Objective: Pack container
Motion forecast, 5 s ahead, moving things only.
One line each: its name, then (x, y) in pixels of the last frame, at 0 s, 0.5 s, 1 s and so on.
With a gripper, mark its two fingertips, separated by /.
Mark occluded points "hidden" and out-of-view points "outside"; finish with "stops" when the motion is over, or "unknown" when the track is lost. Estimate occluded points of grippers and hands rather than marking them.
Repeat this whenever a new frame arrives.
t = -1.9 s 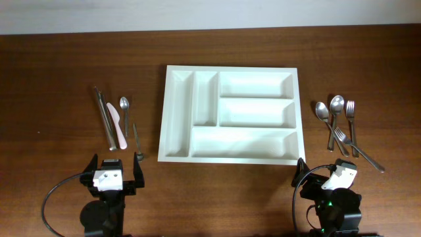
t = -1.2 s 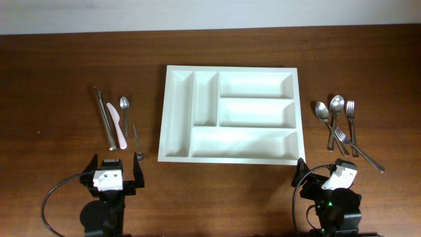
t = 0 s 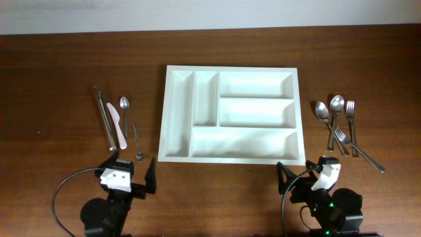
robot's left gripper: (119, 152)/(152, 158) (108, 140)/(145, 144) (89, 103)/(127, 106) (84, 98)/(120, 98) stops
robot's right gripper: (279, 163)/(305, 162) (282, 155)/(311, 149) (289, 121)/(322, 122) (343, 101)/(377, 114) (332, 118)/(361, 132) (337, 127)/(367, 137) (338, 112)/(366, 121) (346, 113)/(372, 119) (342, 124)/(362, 127) (347, 128)/(353, 129) (352, 126)/(352, 126)

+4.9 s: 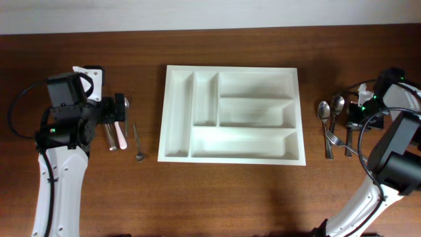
steel fork: (351, 128) (369, 91) (330, 71) (289, 70) (269, 78) (259, 87) (255, 90) stops
steel fork: (352, 151) hidden hidden hidden hidden hidden (365, 155) stops
robot's right gripper: (350, 128)/(350, 128) (374, 88)/(374, 88) (331, 70)/(332, 70) (268, 72)/(268, 72) (262, 78)/(262, 78) (256, 80)/(259, 72) (324, 68)/(338, 73) (367, 129)/(380, 140) (365, 152)/(377, 164) (361, 149)/(373, 160) (363, 152)/(366, 155)

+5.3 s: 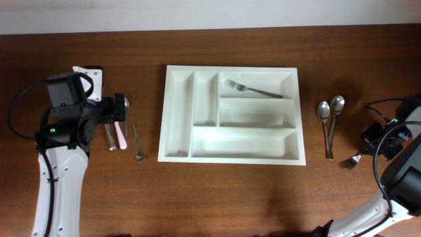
steel fork: (367, 151) (366, 96) (318, 93) (270, 89) (262, 92) stops
large steel spoon: (326, 129) (326, 129) hidden hidden (326, 129) (326, 129) (326, 129) (326, 129) (326, 129) (322, 113) (316, 90)
robot's right gripper: (364, 152)/(364, 153) (356, 90)/(356, 90) (246, 91)/(246, 90) (257, 84)/(258, 80) (268, 70)/(285, 61) (347, 104)/(364, 111) (331, 126)/(347, 131) (319, 121)/(334, 123) (319, 125)/(326, 126) (324, 130)/(324, 130) (313, 78)/(313, 78)

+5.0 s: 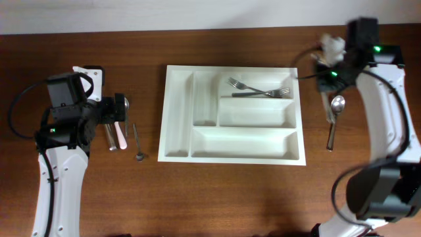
large steel spoon: (322, 89) (272, 98) (261, 106) (251, 114) stops
large steel spoon: (334, 122) hidden hidden hidden (334, 122) (334, 122) (335, 122) (337, 107) (319, 85) (264, 105) (251, 114)
robot's right gripper: (320, 83)/(320, 83) (250, 107)/(250, 107) (248, 112)/(248, 112) (249, 109)/(251, 103) (337, 84)/(346, 86) (332, 117)/(341, 121) (332, 126)/(338, 129) (336, 127)/(336, 127) (299, 73)/(300, 73) (252, 111)/(252, 111) (248, 117)/(248, 114)

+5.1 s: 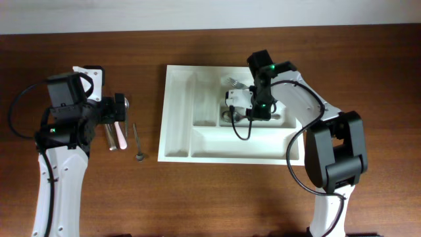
steel tongs: (106, 119) (106, 119) (106, 119) (106, 119) (106, 119) (107, 119) (96, 101) (113, 84) (172, 115) (232, 145) (232, 142)
robot's left gripper: (84, 99)/(120, 99) (85, 99)/(121, 99) (87, 108)/(122, 106) (70, 129)/(101, 118) (93, 126)/(112, 119) (104, 124)/(107, 123) (98, 113)/(101, 112) (122, 85)/(126, 85) (203, 109)/(205, 113) (227, 140)/(227, 144) (213, 102)/(221, 132)
robot's right gripper: (250, 119)/(251, 109) (295, 52)/(328, 38) (368, 63)/(395, 85) (377, 64)/(402, 88) stops

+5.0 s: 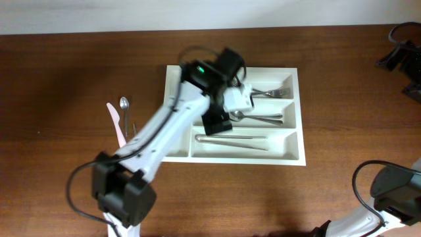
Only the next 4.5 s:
pink plastic knife: (117, 126) (117, 126) (117, 126) (117, 126) (117, 126) (117, 126) (115, 126) (112, 127) (107, 122) (119, 83)
small steel teaspoon: (125, 115) (125, 115) (125, 115) (125, 115) (124, 115) (124, 115) (127, 111) (130, 107) stops
robot's left gripper: (213, 102)/(221, 132) (79, 83)/(114, 83) (85, 121)/(106, 111) (104, 123)/(123, 116) (109, 129)/(125, 124) (104, 127)/(121, 122) (105, 135)/(122, 130) (113, 132)/(114, 132) (110, 130)/(111, 130) (111, 80)/(113, 80)

